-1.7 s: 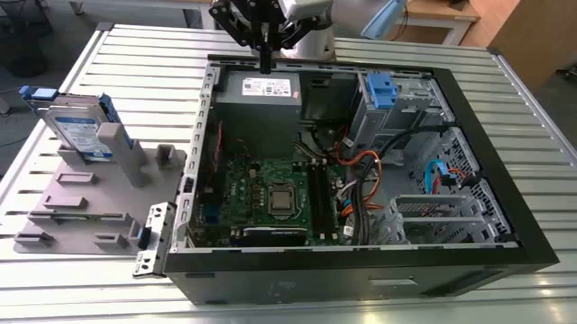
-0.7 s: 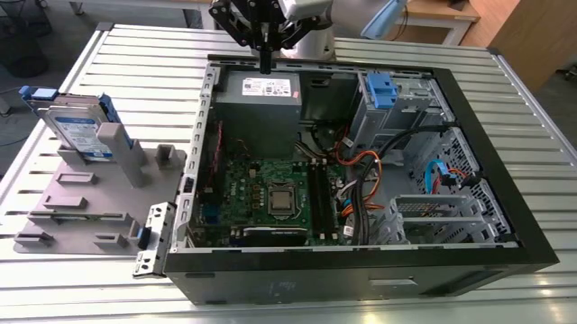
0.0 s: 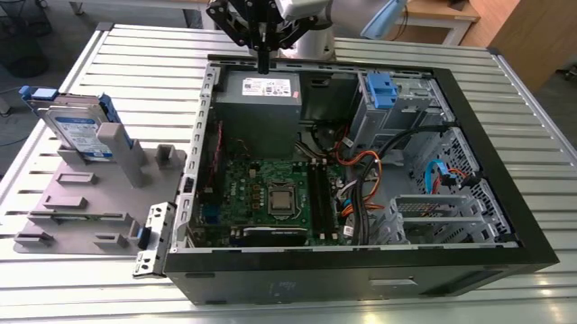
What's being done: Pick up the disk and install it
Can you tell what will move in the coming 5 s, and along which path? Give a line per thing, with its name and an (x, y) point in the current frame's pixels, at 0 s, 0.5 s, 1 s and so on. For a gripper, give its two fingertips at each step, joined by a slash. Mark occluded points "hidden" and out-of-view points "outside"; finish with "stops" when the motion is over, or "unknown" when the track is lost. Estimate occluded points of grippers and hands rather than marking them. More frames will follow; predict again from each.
black robot gripper: (261, 73)/(266, 73) (255, 73)/(260, 73) (249, 73)/(254, 73) (243, 72)/(248, 72) (238, 72)/(243, 72) (235, 72)/(240, 72) (234, 72)/(239, 72) (233, 72)/(238, 72) (231, 72)/(236, 72) (228, 72)/(233, 72) (225, 71)/(230, 71)

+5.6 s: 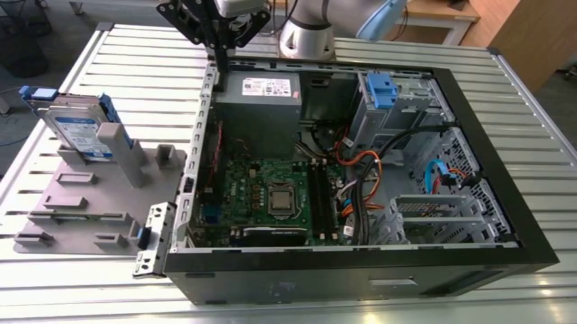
black robot gripper: (221, 71)/(226, 71) (220, 71)/(225, 71) (219, 71)/(224, 71) (214, 71)/(218, 71) (208, 71)/(213, 71) (203, 71)/(208, 71) (198, 71)/(203, 71) (192, 71)/(198, 71) (187, 70)/(192, 70) (181, 70)/(187, 70) (175, 70)/(180, 70)

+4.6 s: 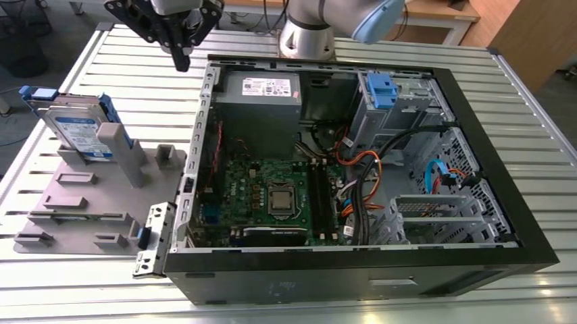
black robot gripper: (180, 70)/(186, 70) (173, 70)/(179, 70) (166, 70)/(172, 70) (160, 69)/(165, 69) (151, 69)/(156, 69) (142, 69)/(147, 69) (133, 70)/(138, 70) (125, 72)/(130, 72) (118, 74)/(124, 74) (111, 76)/(117, 76) (105, 78)/(110, 78)

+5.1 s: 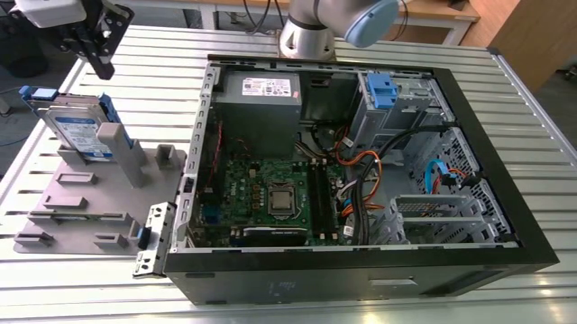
black robot gripper: (104, 78)/(109, 78) (97, 80)/(102, 80) (89, 82)/(95, 82) (81, 83)/(86, 83) (73, 85)/(78, 85) (68, 88)/(73, 87) (63, 90)/(69, 89) (59, 92)/(64, 91) stops

